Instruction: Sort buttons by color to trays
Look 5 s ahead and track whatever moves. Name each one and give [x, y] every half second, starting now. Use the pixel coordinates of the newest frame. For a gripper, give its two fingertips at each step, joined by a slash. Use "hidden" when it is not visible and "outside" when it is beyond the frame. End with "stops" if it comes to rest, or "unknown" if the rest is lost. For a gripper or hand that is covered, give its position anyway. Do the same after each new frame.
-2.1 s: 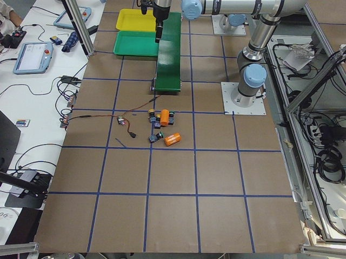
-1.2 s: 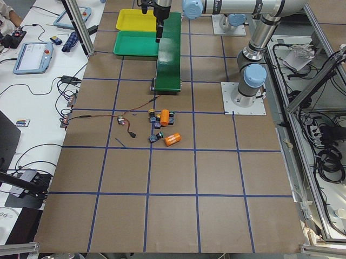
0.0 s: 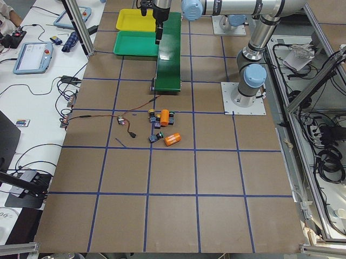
robot's left gripper: [157, 45]/[157, 34] [155, 51]/[154, 40] [155, 68]/[152, 57] [153, 81]/[148, 70] [157, 87]/[145, 78] [162, 96]/[146, 91] [169, 102]/[153, 100] [177, 108]/[161, 107] [175, 113]/[160, 114] [170, 118]/[155, 119] [169, 118]/[155, 119]

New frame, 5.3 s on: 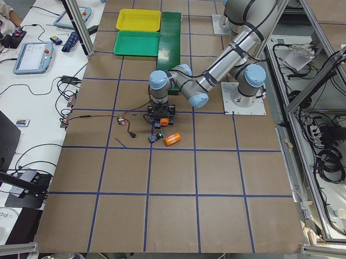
plain orange cylinder: [164, 118] [164, 117] [163, 117] [162, 117] [160, 112] [161, 102] [164, 93] [166, 83] [167, 81] stops
robot's left gripper: [169, 118]/[156, 119] [169, 117]/[157, 118] [168, 118]/[159, 118] [166, 116]/[158, 117] [163, 111]/[155, 111] [163, 98]/[155, 97] [165, 86]/[157, 84] [170, 81]/[163, 80] [173, 82]/[165, 81] stops

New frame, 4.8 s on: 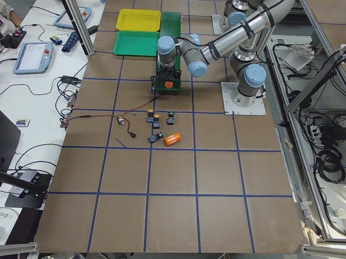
plain orange cylinder: [169, 81] hidden hidden hidden hidden hidden hidden [170, 67] [170, 65] [169, 63] [169, 61]
robot's left gripper: [174, 82]/[165, 81] [176, 80]/[162, 79] [172, 87]/[157, 85] [172, 103]/[157, 100] [175, 114]/[162, 112] [180, 129]/[170, 125] [181, 139]/[171, 133] [177, 144]/[167, 137] [175, 143]/[166, 135] [176, 141]/[168, 133] [176, 143]/[169, 134]

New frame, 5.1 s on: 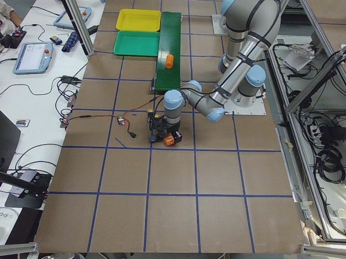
plain orange cylinder: [169, 61] [169, 59] [170, 57] [170, 55] [170, 53] [170, 51] [170, 49] [170, 47] hidden hidden hidden
orange cylinder with white lettering: [172, 139] [173, 138] [173, 136] [173, 133] [172, 123] [171, 112] [169, 104] [167, 97] [167, 92] [167, 88] [167, 86]
robot's left gripper: [176, 143]/[170, 134] [175, 143]/[170, 136] [174, 142]/[170, 136] [177, 137]/[171, 132] [177, 127]/[171, 122] [176, 115]/[169, 111] [172, 103]/[165, 100] [171, 99]/[164, 97] [171, 94]/[163, 92] [170, 88]/[163, 87] [171, 86]/[163, 85]

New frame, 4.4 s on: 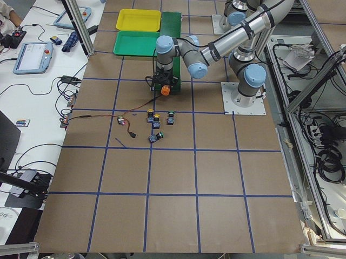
plain orange cylinder: hidden hidden hidden hidden [171, 38] [171, 36] [170, 35] hidden hidden hidden [170, 28]
orange cylinder with white lettering: [167, 88] [167, 87] [167, 85] [168, 85] [169, 85] [169, 83] [169, 82] [169, 80] [169, 78] hidden hidden
robot's left gripper: [170, 90]/[163, 88] [170, 86]/[163, 85] [172, 86]/[164, 85] [173, 85]/[165, 85] [173, 86]/[166, 86] [174, 85]/[166, 85] [175, 83]/[163, 83] [173, 83]/[160, 82] [171, 88]/[159, 86] [170, 100]/[159, 97] [171, 107]/[161, 105]

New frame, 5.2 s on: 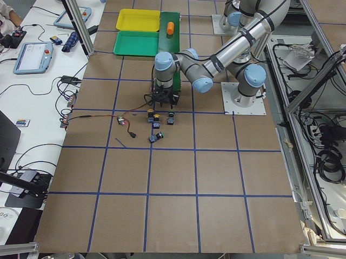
plain orange cylinder: [170, 28] [170, 27] [170, 25] [170, 23] [170, 22] [170, 20] [171, 19] [171, 17] [171, 16] stops
orange cylinder with white lettering: hidden hidden hidden [169, 65] [169, 63] [169, 61] [169, 59] [169, 57] [170, 55] [170, 54] hidden
green push button: [171, 118] [171, 118] [170, 119] [170, 119] [171, 120] [171, 120] [170, 119] [168, 118] [166, 109] [165, 99] [164, 91]
robot's left gripper: [172, 109]/[162, 107] [174, 115]/[165, 113] [178, 119]/[168, 118] [175, 121]/[165, 121] [175, 122]/[165, 121] [177, 122]/[168, 121] [175, 122]/[169, 121] [171, 120]/[165, 119] [169, 113]/[162, 112] [167, 100]/[161, 99] [167, 91]/[161, 90]

